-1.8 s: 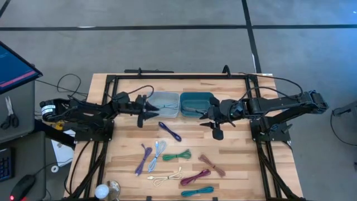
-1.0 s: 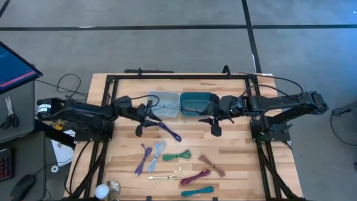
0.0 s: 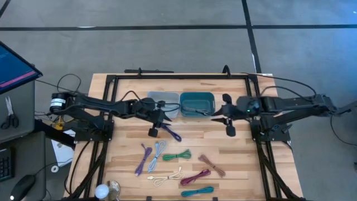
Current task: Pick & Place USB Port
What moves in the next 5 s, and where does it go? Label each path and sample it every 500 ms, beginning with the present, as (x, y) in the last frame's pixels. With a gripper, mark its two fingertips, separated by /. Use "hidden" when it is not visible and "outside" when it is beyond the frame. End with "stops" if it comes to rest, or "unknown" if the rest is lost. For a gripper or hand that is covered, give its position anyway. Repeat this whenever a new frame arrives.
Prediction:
navy blue USB cable: (170, 132) (170, 132) (170, 132) (170, 131) (174, 126) (183, 115) (191, 106) (193, 107) (195, 108) (196, 109) (197, 109)
robot's left gripper: (172, 122)/(171, 125) (175, 123)/(174, 127) (174, 131)/(172, 138) (173, 130)/(172, 136) (175, 134)/(175, 134) (182, 118)/(182, 119) (195, 104)/(195, 104) (201, 104)/(201, 104) (198, 103)/(198, 104) (198, 101)/(198, 105) (197, 100)/(197, 103)
robot's right gripper: (211, 120)/(211, 117) (218, 119)/(217, 116) stops

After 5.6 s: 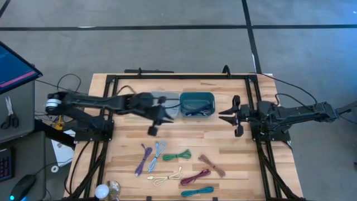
purple USB cable: (143, 160) (143, 160) (143, 160) (143, 160) (143, 160) (143, 160) (143, 160) (143, 160) (144, 160) (146, 159) (153, 153)
robot's left gripper: (173, 120)/(172, 122) (150, 122)/(150, 122) (150, 124)/(150, 124) (152, 122)/(152, 122) (145, 118)/(146, 118) (150, 137)/(150, 137) (143, 151)/(143, 151) (142, 151)/(145, 153) (143, 151)/(146, 153) (148, 152)/(150, 154) (154, 149)/(154, 149)

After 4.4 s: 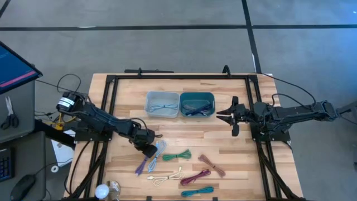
purple USB cable: (144, 161) (151, 154) (158, 142) (163, 112) (159, 102) (161, 104) (162, 105) stops
robot's left gripper: (147, 152)/(150, 154) (152, 150)/(152, 150) (163, 137)/(163, 138) (167, 109)/(167, 109) (164, 98)/(164, 98) (168, 101)/(168, 101) (168, 99)/(169, 101) (169, 99)/(170, 101) (164, 122)/(164, 125) (162, 132)/(161, 134) (162, 132)/(162, 133)
robot's right gripper: (216, 116)/(216, 114) (216, 117)/(216, 114) (216, 117)/(216, 114) (216, 117)/(216, 114) (216, 117)/(216, 114) (216, 117)/(216, 114) (216, 117)/(216, 114) (216, 117)/(216, 114) (217, 118)/(217, 115) (215, 129)/(214, 127) (211, 140)/(211, 137)

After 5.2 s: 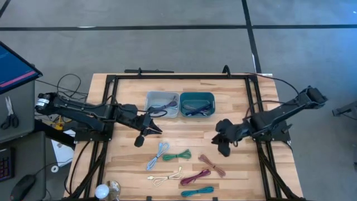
dusty pink USB cable: (212, 165) (212, 165) (212, 165) (212, 165) (212, 165) (208, 161) (198, 152) (185, 126) (173, 110) (163, 104) (161, 104)
robot's left gripper: (162, 132)/(162, 133) (159, 125)/(159, 126) (148, 123)/(148, 123) stops
robot's right gripper: (212, 143)/(212, 141) (209, 148)/(210, 146) (205, 149)/(206, 147) (207, 162)/(208, 160) (207, 162)/(208, 160) (207, 162)/(207, 162) (194, 151)/(194, 151) (180, 123)/(180, 123) (169, 106)/(169, 106) (157, 99)/(157, 99) (157, 101)/(157, 101)

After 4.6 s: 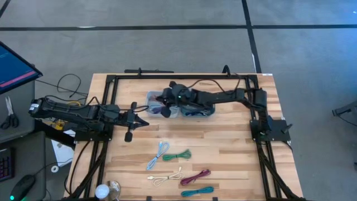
robot's right gripper: (156, 99)/(156, 99) (157, 101)/(157, 101) (157, 102)/(157, 100) (159, 103)/(160, 100) (181, 125)/(180, 123) (197, 141)/(197, 141) (207, 146)/(207, 146) (204, 149)/(204, 149) (212, 161)/(212, 159) (207, 168)/(207, 163) (208, 175)/(208, 170)

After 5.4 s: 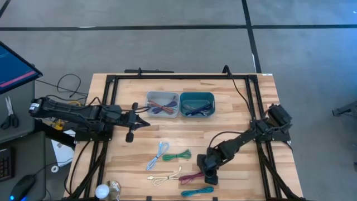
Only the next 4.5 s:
maroon USB cable: (194, 176) (195, 159) (197, 131) (198, 110) (197, 103) (197, 103) (197, 105) stops
robot's left gripper: (150, 125)/(150, 125) (151, 125)/(151, 126) (151, 125)/(151, 126) (151, 125)/(151, 126) (151, 125)/(151, 126) (151, 125)/(151, 126) (151, 125)/(151, 126) (151, 125)/(151, 126) (151, 125)/(151, 126) (158, 126)/(157, 127)
robot's right gripper: (208, 175)/(208, 170) (208, 165)/(208, 165) (209, 134)/(209, 133) (209, 111)/(209, 111) (209, 102)/(209, 102) (207, 107)/(207, 107) (206, 109)/(207, 107) (199, 107)/(200, 103) (199, 126)/(199, 122) (202, 130)/(202, 126)

